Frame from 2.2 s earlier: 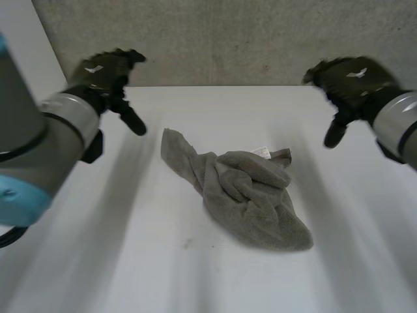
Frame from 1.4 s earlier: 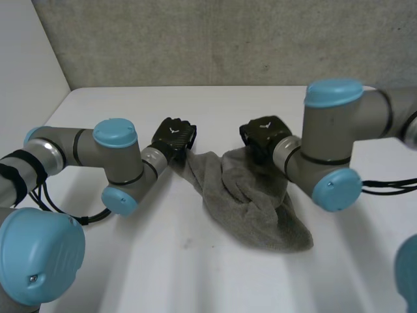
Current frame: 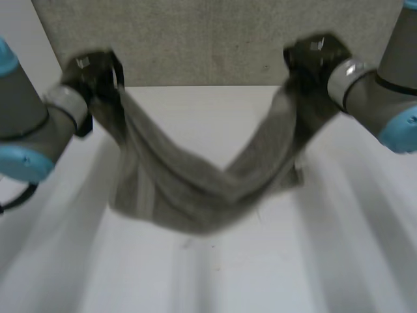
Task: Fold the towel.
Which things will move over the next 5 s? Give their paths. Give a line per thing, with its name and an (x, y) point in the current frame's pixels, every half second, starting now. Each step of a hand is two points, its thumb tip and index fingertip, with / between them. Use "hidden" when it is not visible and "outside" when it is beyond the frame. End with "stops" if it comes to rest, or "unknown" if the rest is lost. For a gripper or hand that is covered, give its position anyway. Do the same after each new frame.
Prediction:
gray towel: (210, 170) (201, 84) (231, 188) (249, 209) (245, 213) (241, 214) (232, 201) (224, 189) (217, 178) (212, 176) (212, 175)
left robot hand: (112, 100)/(121, 86) (78, 95)/(87, 85) (104, 205)/(112, 191) (92, 191)/(99, 178) (83, 163)/(91, 150) (77, 144)/(86, 131) (87, 163)/(95, 148) (96, 181)/(105, 165) (101, 195)/(110, 179) (91, 190)/(99, 175) (106, 201)/(119, 129)
right robot hand: (302, 88)/(291, 74) (329, 96)/(317, 84) (345, 221)/(313, 191) (347, 228)/(299, 183) (296, 218)/(268, 189) (258, 212)/(246, 194) (273, 217)/(258, 193) (288, 223)/(271, 192) (304, 227)/(286, 194) (324, 223)/(311, 207) (338, 203)/(328, 190)

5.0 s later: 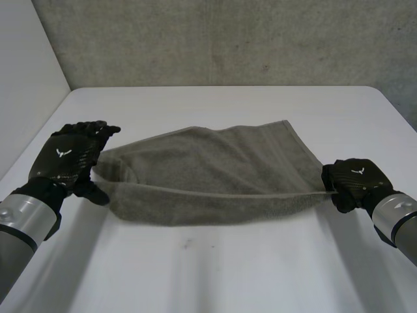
gray towel: (212, 175) (212, 175) (212, 172) (241, 173) (215, 92) (203, 84) (210, 137) (216, 172) (219, 181) (222, 190) (231, 183)
left robot hand: (106, 201)/(119, 129) (102, 211)/(111, 179) (93, 203)/(98, 190) (75, 150)/(81, 137) (73, 68)/(76, 53) (76, 80)/(80, 61) (81, 159)/(89, 135) (79, 209)/(90, 184) (67, 214)/(81, 193) (56, 220)/(72, 202) (94, 169)/(105, 156)
right robot hand: (338, 203)/(328, 190) (344, 202)/(334, 186) (352, 192)/(339, 175) (382, 134)/(363, 119) (367, 70)/(352, 52) (352, 89)/(338, 71) (343, 167)/(328, 150) (346, 216)/(329, 200) (366, 223)/(345, 208) (386, 230)/(362, 215) (363, 175)/(344, 161)

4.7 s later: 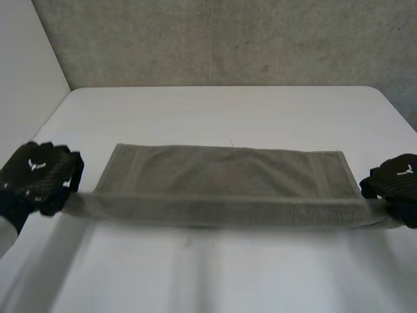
gray towel: (228, 188) (233, 180) (229, 182) stops
left robot hand: (59, 206)/(74, 190) (117, 144)/(126, 132) (118, 179)/(128, 164) (121, 189)/(130, 174) (120, 194)/(137, 161) (119, 191)/(135, 159) (119, 188)/(128, 172) (111, 177)/(120, 164) (113, 182)/(122, 168) (110, 182)/(125, 147) (113, 190)/(127, 157)
right robot hand: (392, 213)/(368, 197) (344, 151)/(328, 137) (339, 177)/(317, 160) (340, 205)/(313, 186) (342, 219)/(311, 198) (343, 221)/(312, 200) (343, 215)/(315, 196) (346, 184)/(323, 165) (343, 192)/(321, 174) stops

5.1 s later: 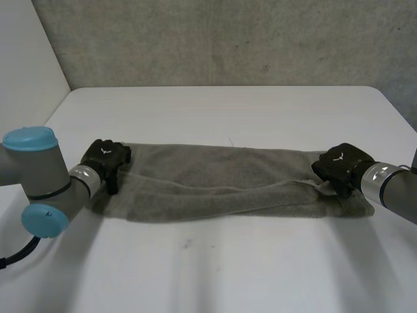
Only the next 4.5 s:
gray towel: (227, 183) (227, 183) (234, 171) (240, 160) (244, 147) (223, 129) (224, 170) (224, 195) (230, 186) (240, 173)
left robot hand: (113, 192)/(128, 162) (115, 188)/(125, 171) (114, 168)/(122, 152) (114, 150)/(120, 136) (106, 138)/(110, 122) (65, 101)/(61, 78) (99, 150)/(102, 111) (122, 177)/(131, 141) (116, 155)/(126, 136) (98, 125)/(109, 108)
right robot hand: (342, 196)/(321, 177) (342, 196)/(321, 178) (341, 166)/(323, 149) (339, 140)/(325, 123) (352, 113)/(337, 94) (408, 88)/(393, 70) (362, 151)/(344, 132) (335, 202)/(315, 182) (356, 185)/(334, 161) (386, 128)/(362, 103)

